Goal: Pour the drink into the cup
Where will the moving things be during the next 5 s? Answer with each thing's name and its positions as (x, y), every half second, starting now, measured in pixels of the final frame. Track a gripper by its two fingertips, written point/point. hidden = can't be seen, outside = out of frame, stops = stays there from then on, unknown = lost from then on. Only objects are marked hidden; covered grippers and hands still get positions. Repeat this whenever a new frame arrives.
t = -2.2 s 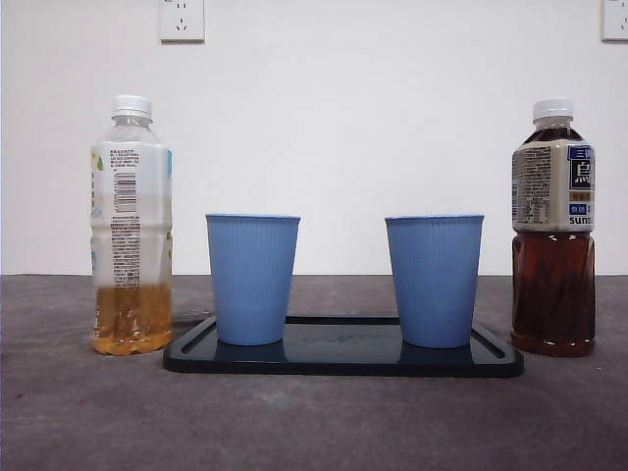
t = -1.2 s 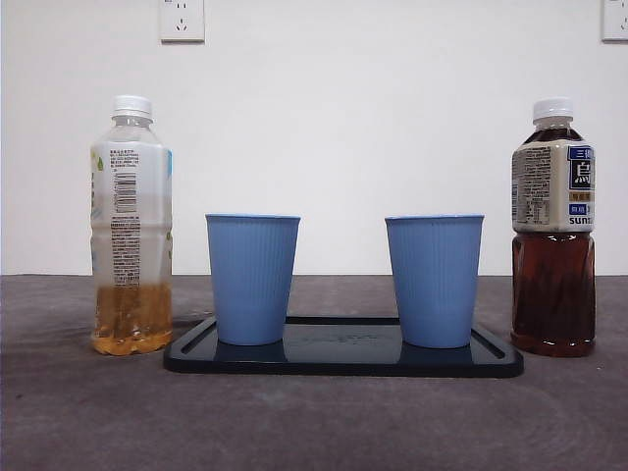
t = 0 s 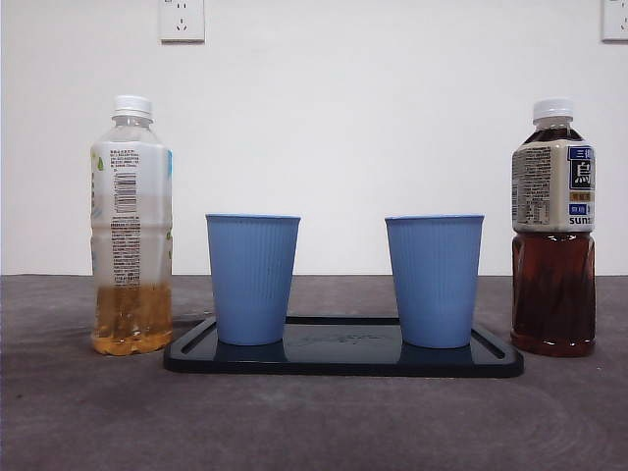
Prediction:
dark oolong tea bottle: (553, 234) (553, 234) (553, 234) (553, 234) (553, 234) (556, 234) (554, 194) (568, 141) (568, 142) (570, 144) (573, 146)
right gripper: outside outside (570, 105)/(626, 139) (525, 194)/(616, 218) (501, 245)/(581, 258) (508, 253)/(567, 261) (513, 218)/(560, 218) (564, 183)/(589, 174) (603, 188)/(610, 174) (612, 184)/(615, 169) (616, 182)/(617, 167)

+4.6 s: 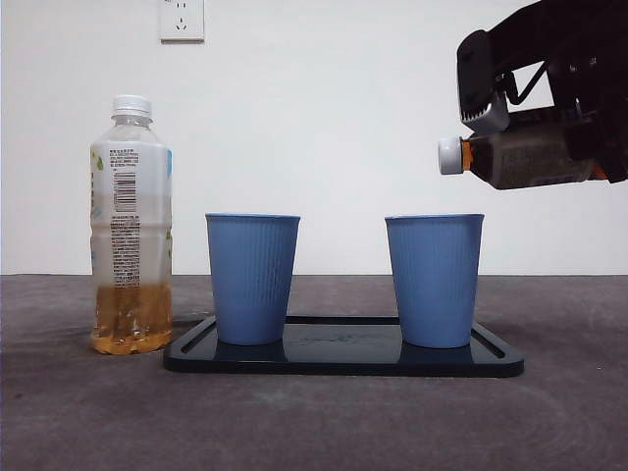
dark oolong tea bottle: (571, 144) (573, 146) (564, 146) (567, 137) (574, 153) (559, 216) (554, 231) stops
right gripper: (613, 183)/(615, 168) (617, 182)/(617, 167) (598, 190)/(604, 175) (571, 179)/(596, 168) (540, 184)/(587, 180) (520, 243)/(568, 244) (514, 254)/(565, 256) (516, 211)/(600, 214) (550, 91)/(625, 104) outside outside

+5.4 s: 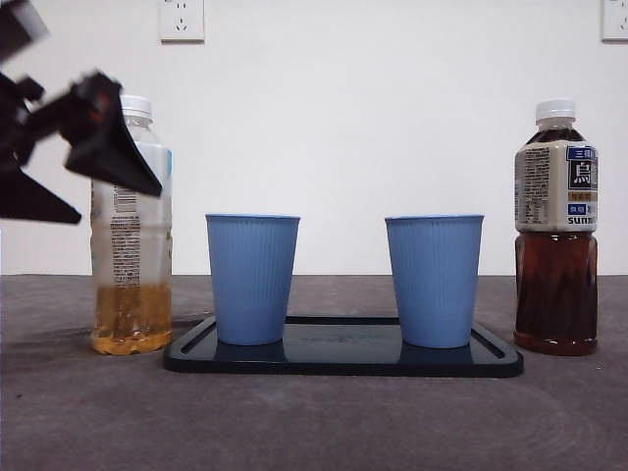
clear bottle of amber tea: (132, 233) (132, 233) (131, 233) (123, 220) (97, 165) (73, 102) (73, 127) (87, 162) (97, 174) (96, 176) (90, 189)
left gripper: (160, 194)/(80, 220) (183, 233)/(111, 251) (190, 241)/(125, 256) (174, 235)/(127, 245) (153, 185)/(103, 197) (117, 134)/(72, 135) (92, 170)/(64, 160) (85, 211)/(71, 193) (87, 225)/(76, 205) (81, 228)/(72, 208) (70, 241)/(65, 220)

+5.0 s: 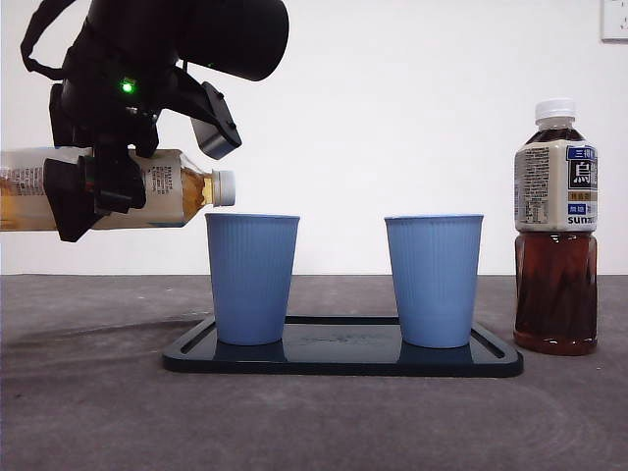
clear bottle of amber tea: (90, 189) (97, 183) (128, 115) (143, 63) (124, 109) (103, 194) (122, 231) (123, 231) stops
left gripper: (70, 241)/(65, 220) (80, 233)/(71, 213) (143, 162)/(106, 144) (182, 104)/(118, 89) (172, 142)/(104, 138) (153, 215)/(89, 222) (172, 246)/(108, 256) (174, 247)/(108, 258) (182, 225)/(96, 241) (166, 163)/(66, 185) (140, 54)/(41, 107)

